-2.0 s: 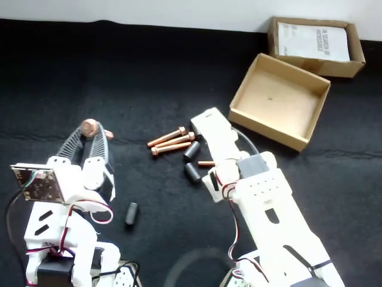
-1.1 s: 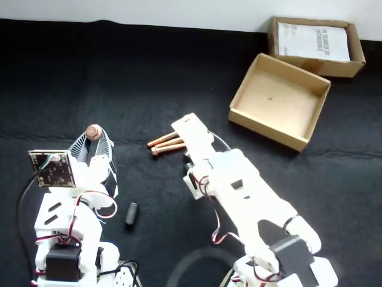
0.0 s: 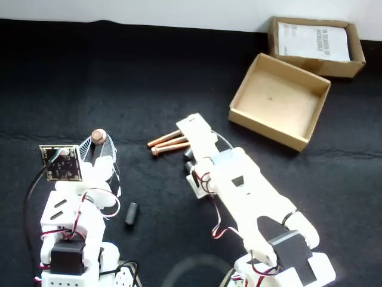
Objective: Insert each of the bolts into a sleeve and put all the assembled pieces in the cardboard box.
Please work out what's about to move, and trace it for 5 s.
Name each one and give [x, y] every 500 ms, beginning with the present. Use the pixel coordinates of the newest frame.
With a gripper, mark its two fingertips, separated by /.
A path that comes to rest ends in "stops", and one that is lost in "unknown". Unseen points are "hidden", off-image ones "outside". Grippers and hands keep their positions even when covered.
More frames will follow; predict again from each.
copper bolt: [106, 142] [106, 142] [107, 147] [121, 167] [141, 164] [139, 158] [139, 158] [138, 112] [197, 96] [216, 98] [223, 103]
black sleeve: hidden hidden hidden hidden [226, 162] [224, 146] [224, 139] stops
left gripper: [93, 136]/[107, 135] [93, 136]/[107, 135] [95, 141]/[109, 139] [110, 159]/[122, 156] [129, 157]/[142, 156] [127, 152]/[140, 150] [127, 151]/[140, 149] [125, 103]/[139, 101] [186, 83]/[201, 84] [208, 85]/[223, 87] [215, 90]/[230, 92]
right gripper: [204, 155]/[216, 147] [206, 155]/[215, 149] [215, 153]/[226, 148] [225, 152]/[237, 149] [219, 163]/[233, 161] [216, 145]/[232, 144] [215, 136]/[232, 135] stops

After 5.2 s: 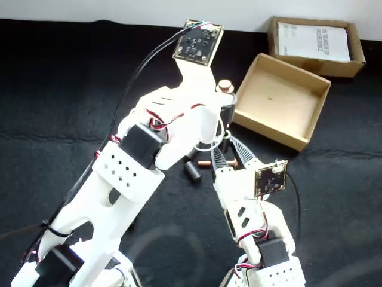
copper bolt: [226, 105] [226, 117] [227, 123] [226, 136] hidden [227, 145] [239, 142] [246, 131] [259, 118] [284, 118] [295, 109]
black sleeve: [223, 141] [223, 141] hidden hidden hidden [227, 143] [240, 140] [246, 129] [260, 116] [286, 115] [295, 118]
left gripper: [218, 92]/[233, 94] [221, 105]/[235, 110] [222, 114]/[235, 119] [220, 127]/[237, 135] [201, 120]/[239, 137] [158, 104]/[193, 112] [125, 133]/[139, 136] [110, 150]/[114, 150] [110, 157]/[115, 158] [111, 163]/[116, 164] [111, 163]/[116, 164]
right gripper: [214, 139]/[232, 138] [214, 139]/[232, 138] [215, 140]/[233, 139] [215, 141]/[233, 140] [215, 140]/[233, 140] [217, 139]/[236, 139] [230, 135]/[250, 135] [236, 125]/[256, 124] [250, 113]/[269, 113] [277, 115]/[294, 115] [289, 107]/[304, 107]

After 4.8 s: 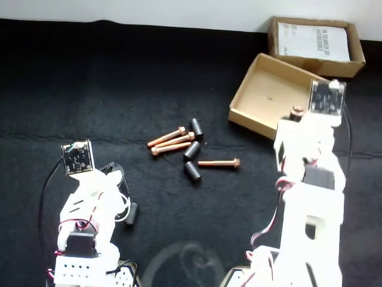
copper bolt: [293, 121] [297, 91] [299, 73] hidden hidden hidden [308, 119] stops
black sleeve: [295, 118] hidden hidden hidden hidden hidden [310, 114] stops
right gripper: [287, 118]/[303, 119] [291, 89]/[305, 90] [294, 78]/[308, 80] [297, 95]/[313, 98] [296, 104]/[316, 108] [256, 99]/[279, 97] [219, 138]/[239, 131] [196, 160]/[215, 150] [187, 168]/[204, 157] [181, 175]/[199, 163] [184, 174]/[198, 164]

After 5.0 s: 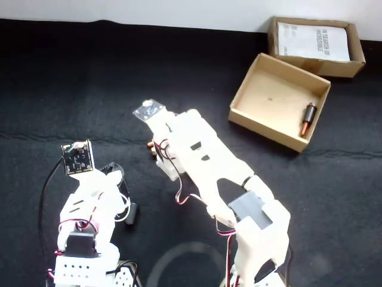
left gripper: [111, 163]/[116, 164] [111, 163]/[116, 164] [111, 163]/[116, 164] [111, 163]/[116, 164] [111, 163]/[116, 164] [111, 163]/[116, 164] [113, 167]/[119, 168] [116, 171]/[122, 173] [115, 173]/[124, 180] [110, 170]/[126, 187] [149, 150]/[160, 168]
right gripper: [184, 174]/[198, 164] [187, 173]/[198, 167] [188, 171]/[199, 165] [189, 169]/[200, 162] [192, 135]/[203, 130] [228, 125]/[242, 121] [284, 171]/[300, 172] [335, 215]/[347, 223] [353, 252]/[362, 264] [359, 265]/[364, 278] [364, 265]/[369, 279]

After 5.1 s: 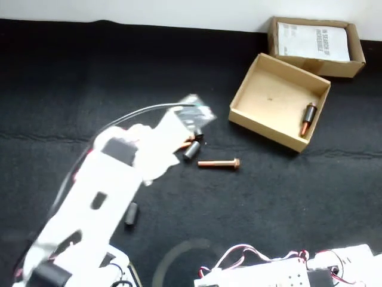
black sleeve: hidden hidden hidden hidden hidden hidden hidden [306, 203] [266, 188] [257, 161] [255, 145]
copper bolt: [219, 163] [219, 163] [219, 163] [219, 163] hidden hidden hidden hidden [155, 75] [144, 100] [146, 116]
left gripper: [159, 146]/[169, 163] [182, 147]/[190, 164] [206, 147]/[212, 165] [226, 149]/[229, 166] [228, 153]/[230, 167] [230, 158]/[231, 167] [222, 140]/[224, 149] [198, 103]/[204, 110] [159, 73]/[168, 76] [137, 87]/[148, 88] [138, 101]/[150, 101]
right gripper: [365, 265]/[369, 279] [367, 266]/[371, 280] [369, 268]/[373, 282] [371, 269]/[375, 283] [371, 267]/[375, 281] [370, 266]/[374, 280] [371, 244]/[378, 258] [315, 208]/[327, 215] [258, 186]/[273, 188] [249, 157]/[265, 158] [247, 139]/[262, 141]

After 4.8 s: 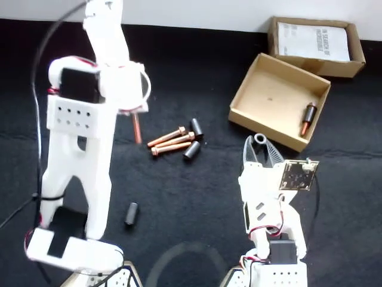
black sleeve: [259, 143] [249, 147] [240, 151] [234, 153] [232, 154] [232, 154] [232, 154] hidden [235, 154] [241, 148] [252, 138]
copper bolt: [135, 119] [163, 113] [191, 106] [217, 109] [232, 118] [232, 123] [232, 128] [231, 143] [233, 153] [240, 150] [251, 140]
left gripper: [128, 103]/[139, 102] [153, 98]/[167, 99] [179, 92]/[194, 95] [208, 95]/[222, 99] [226, 102]/[240, 107] [227, 108]/[240, 113] [227, 113]/[240, 118] [226, 129]/[239, 135] [223, 139]/[243, 150] [195, 141]/[215, 152] [152, 141]/[164, 147]
right gripper: [251, 137]/[266, 139] [241, 142]/[257, 144] [231, 146]/[247, 148] [225, 149]/[241, 150] [223, 150]/[239, 150] [223, 150]/[239, 150] [223, 150]/[239, 150] [224, 152]/[239, 152] [226, 151]/[242, 152] [233, 144]/[251, 146] [243, 133]/[261, 136]

